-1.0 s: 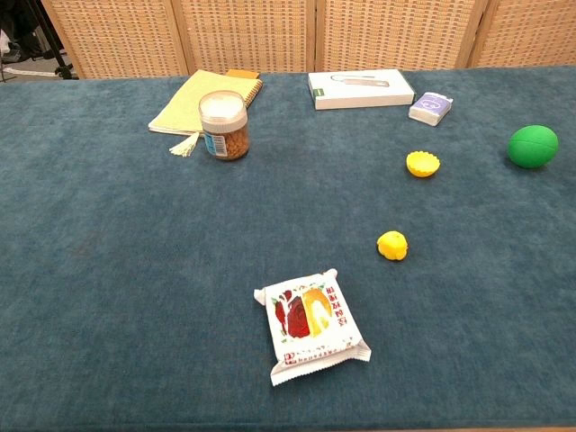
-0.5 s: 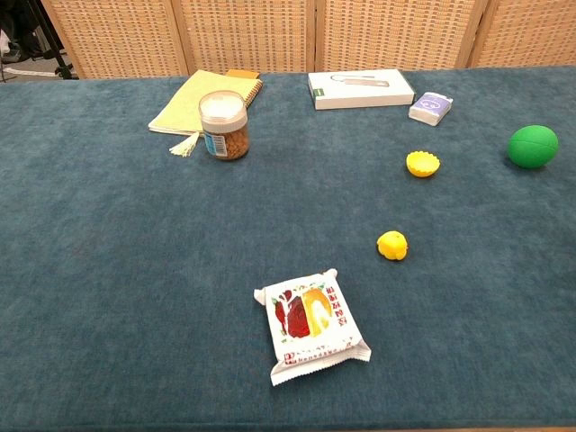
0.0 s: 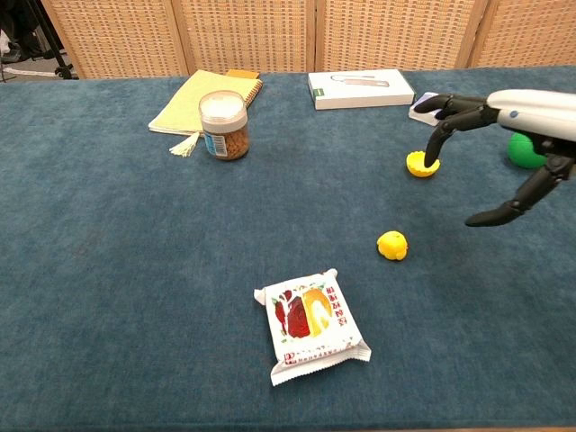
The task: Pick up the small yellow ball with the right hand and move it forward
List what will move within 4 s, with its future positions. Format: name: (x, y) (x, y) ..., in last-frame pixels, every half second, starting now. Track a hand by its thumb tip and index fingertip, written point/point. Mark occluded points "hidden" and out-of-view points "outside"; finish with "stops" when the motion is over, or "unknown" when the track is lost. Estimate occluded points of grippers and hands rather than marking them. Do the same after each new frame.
small yellow ball-shaped toy: (392, 246) (392, 246) (392, 246) (385, 239) (395, 142) (431, 123) (420, 139) (421, 148) (425, 158)
right robot hand: (466, 222)/(428, 166) (405, 241)/(385, 206) (400, 251)/(387, 224) (392, 245)/(383, 225) (401, 147)/(397, 128) (435, 125)/(434, 110) (424, 142)/(422, 128) (424, 150)/(423, 136) (428, 166)/(416, 130)

